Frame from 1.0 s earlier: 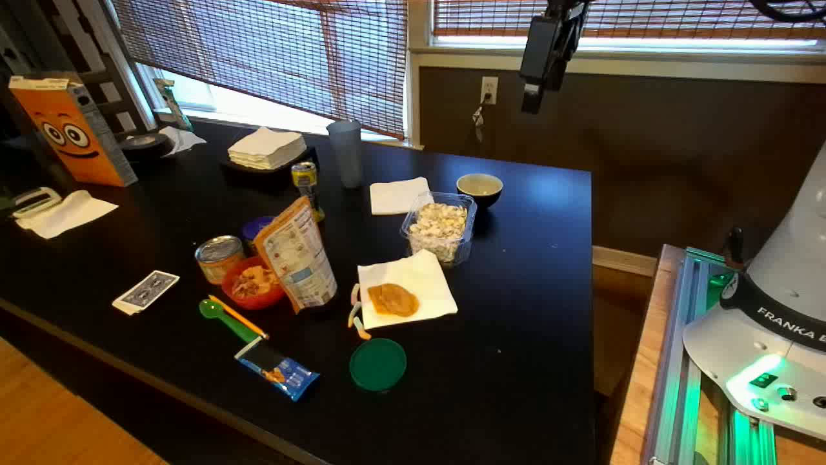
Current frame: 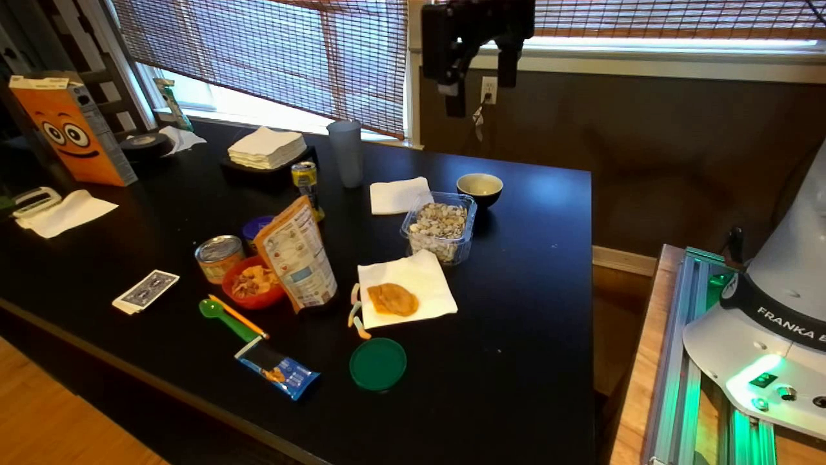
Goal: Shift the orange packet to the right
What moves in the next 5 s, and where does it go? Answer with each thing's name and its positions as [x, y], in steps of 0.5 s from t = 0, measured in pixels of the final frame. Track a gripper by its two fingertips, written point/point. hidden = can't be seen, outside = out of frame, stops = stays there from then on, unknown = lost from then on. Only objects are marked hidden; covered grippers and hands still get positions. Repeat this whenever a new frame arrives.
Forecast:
orange packet: [297, 256] [297, 256] [297, 256] [297, 256] [297, 256] [297, 256] [297, 257] [308, 227] [313, 209] stops
gripper: [502, 85]/[455, 113] [416, 101]/[350, 119] [380, 118]/[312, 133] [343, 132]/[274, 135] [301, 178]/[253, 164] [308, 208]/[276, 194] [304, 219]/[293, 214] [315, 191]/[314, 191] [330, 163]/[330, 162] [326, 170]/[326, 170] [325, 179]/[325, 178]

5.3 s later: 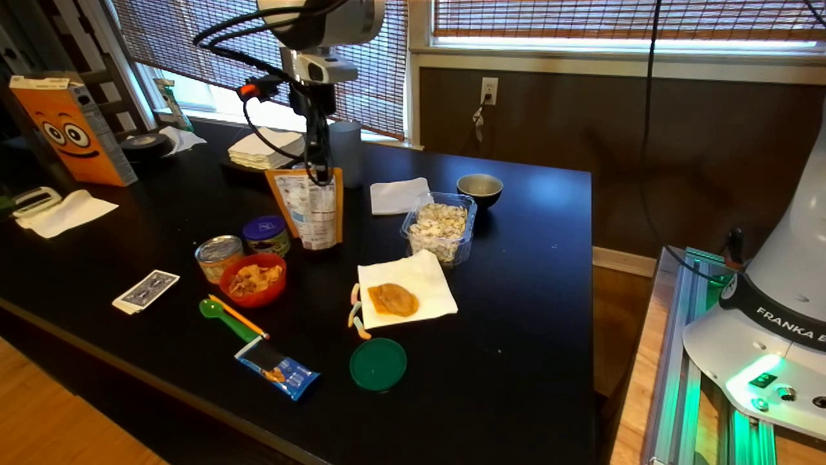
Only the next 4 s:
orange packet: [310, 207] [307, 208] [300, 206] [287, 203] [283, 200] stops
can with purple lid: [266, 236] [266, 236] [265, 236] [257, 235] [252, 234] stops
gripper: [325, 180]/[325, 179] [318, 183]/[319, 182] [313, 177]/[314, 176] [294, 180]/[294, 179] [287, 177]/[288, 176] [282, 178]/[292, 167] [312, 146]/[323, 127] [349, 151]/[342, 135] [378, 160]/[354, 148]

